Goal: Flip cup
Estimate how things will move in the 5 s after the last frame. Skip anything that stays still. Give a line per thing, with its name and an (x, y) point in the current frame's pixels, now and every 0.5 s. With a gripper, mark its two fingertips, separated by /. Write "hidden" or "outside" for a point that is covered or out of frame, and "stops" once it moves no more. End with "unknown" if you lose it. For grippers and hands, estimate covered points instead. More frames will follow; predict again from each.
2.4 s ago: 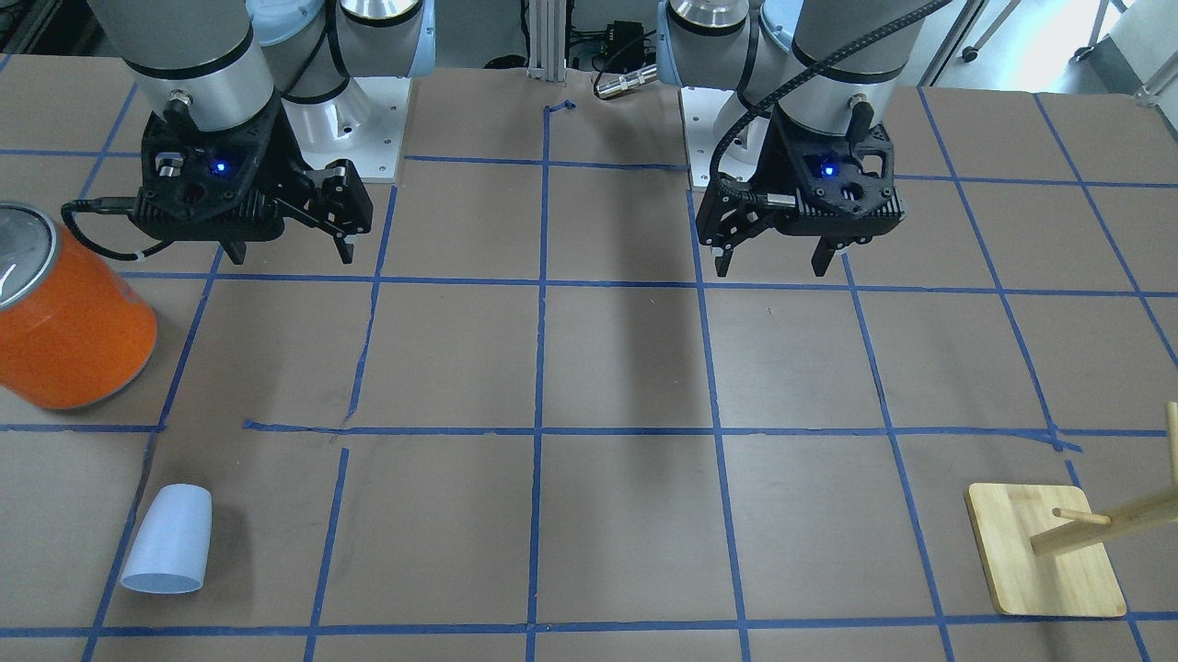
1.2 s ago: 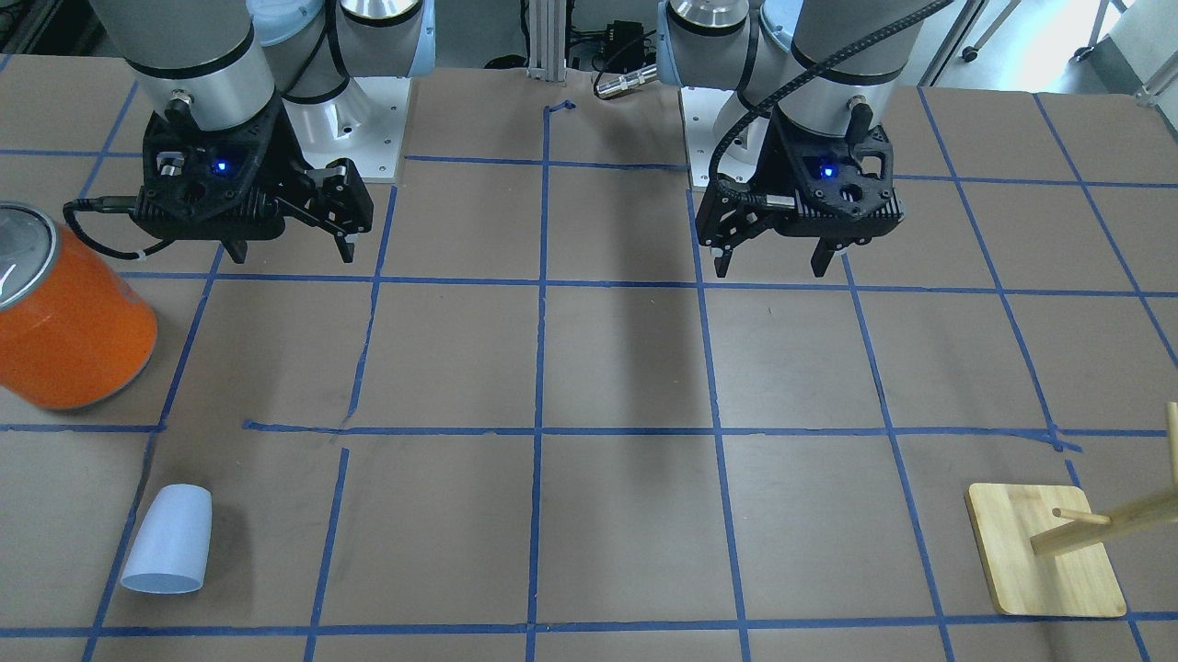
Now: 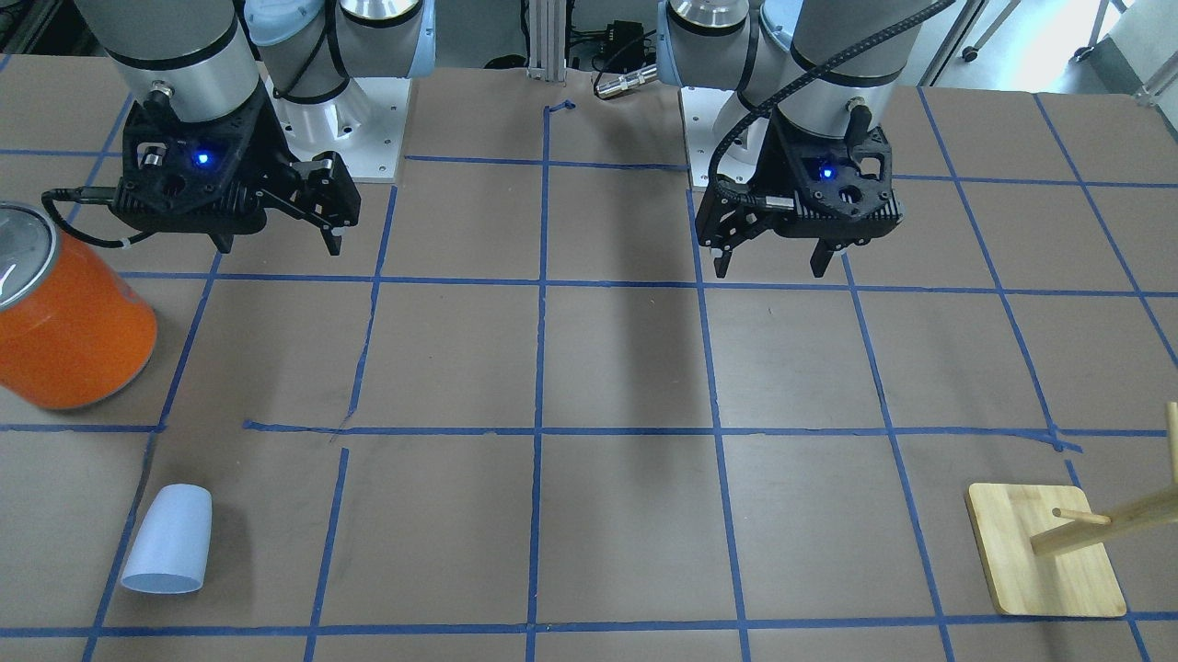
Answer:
light blue cup: (169, 539) (169, 539) (169, 539) (169, 539) (166, 540) (218, 544) (279, 548) (385, 523) (517, 479) (553, 463) (577, 452)
robot's right gripper: (332, 248)/(233, 246) (283, 289)/(180, 286) (209, 424)/(113, 428) (188, 523)/(102, 535) (203, 541)/(124, 552) (209, 542)/(140, 550) (268, 536)/(199, 555) (439, 482)/(385, 527) (531, 453)/(520, 509) (564, 432)/(575, 483) (581, 429)/(592, 478)

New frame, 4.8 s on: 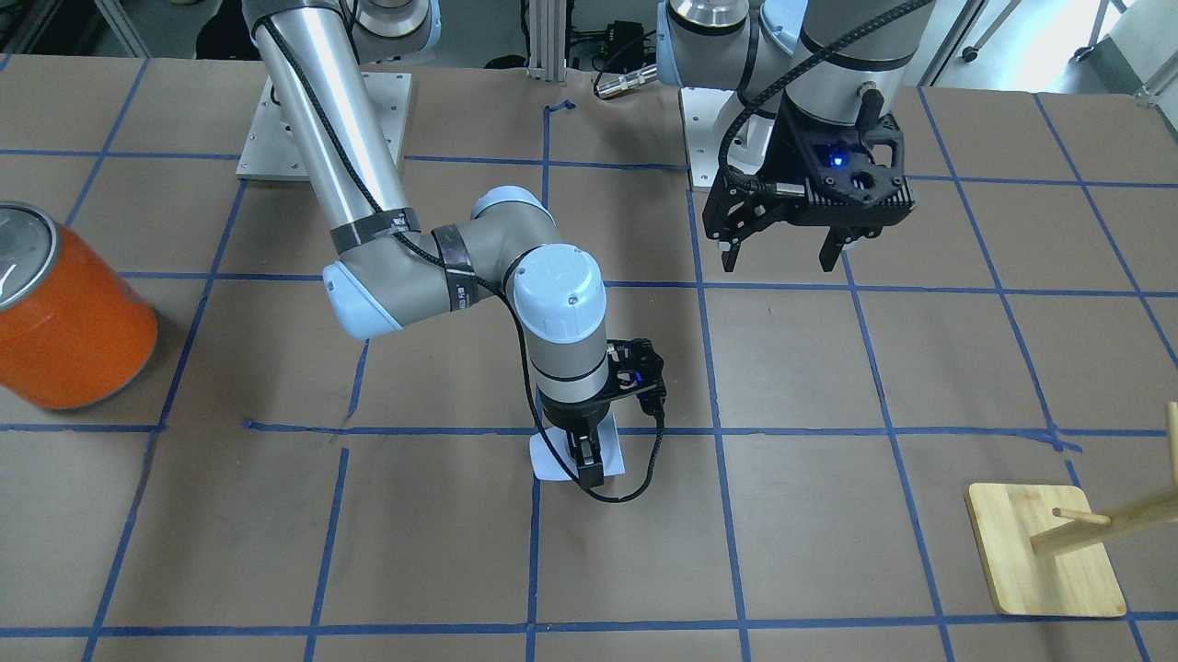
robot's left gripper: (818, 268)/(729, 269) (818, 268)/(729, 269) (819, 268)/(730, 269) (812, 272)/(725, 271) (796, 304)/(717, 296) (752, 383)/(694, 371) (693, 424)/(649, 418) (634, 425)/(598, 421) (622, 446)/(586, 448) (609, 452)/(578, 455) (606, 460)/(578, 461)
robot's right gripper: (579, 426)/(589, 476) (585, 431)/(595, 481) (582, 406)/(592, 467) (529, 347)/(520, 414) (373, 256)/(318, 322) (343, 224)/(244, 262) (343, 221)/(237, 230) (345, 220)/(243, 225) (347, 186)/(249, 190) (338, 201)/(236, 205) (313, 257)/(203, 260)

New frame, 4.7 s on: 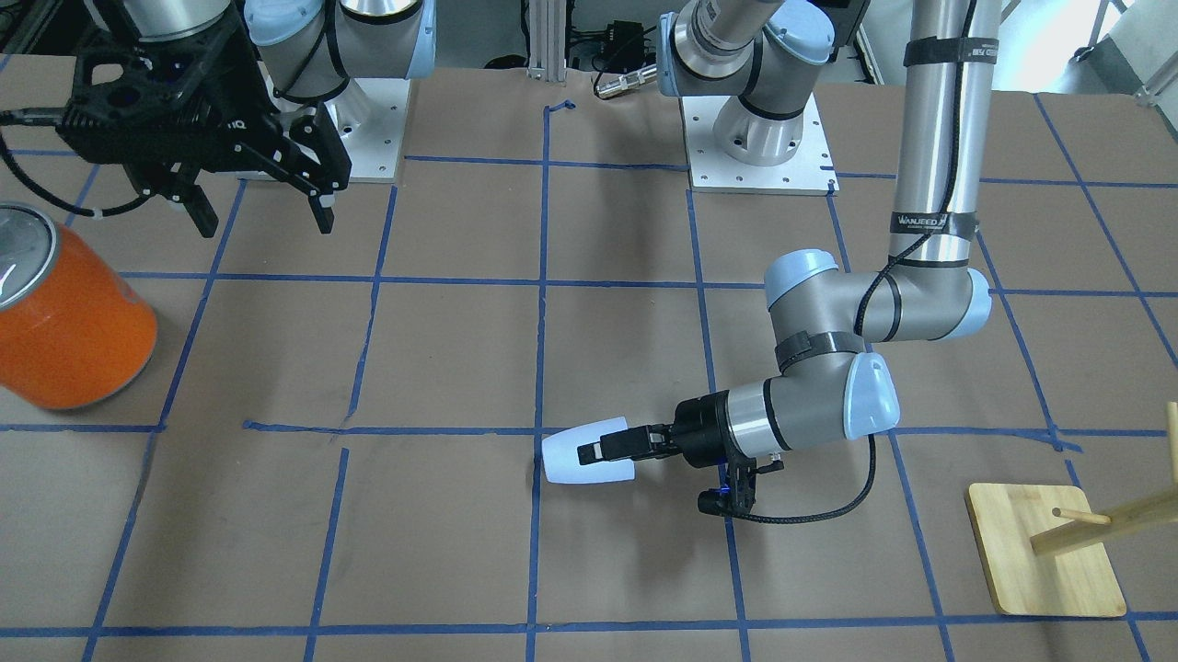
light blue cup: (589, 452) (592, 455) (600, 459) (685, 480) (789, 507) (883, 542) (889, 573) (878, 573) (858, 554) (853, 549) (848, 545)
robot's left gripper: (611, 455)/(577, 457) (597, 463)/(581, 465) (595, 472)/(592, 472) (656, 495)/(653, 496) (787, 509)/(782, 509) (844, 550)/(838, 549) (844, 592)/(838, 591) (854, 574)/(849, 574) (831, 563)/(825, 563) (829, 553)/(806, 553) (847, 539)/(792, 539)
robot's right gripper: (324, 229)/(218, 232) (308, 264)/(198, 265) (315, 271)/(207, 273) stops

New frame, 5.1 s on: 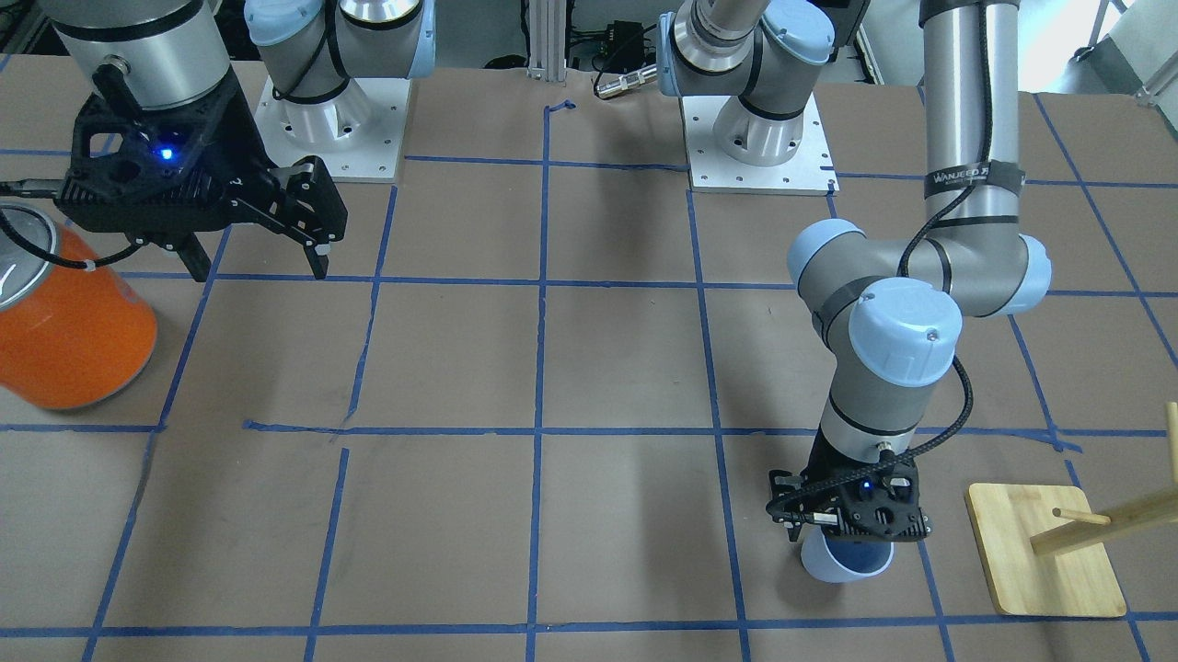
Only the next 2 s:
robot's left gripper: (854, 529)/(793, 528) (896, 433)/(814, 432) (901, 290)/(808, 290) (900, 289)/(802, 289) (889, 290)/(793, 288)

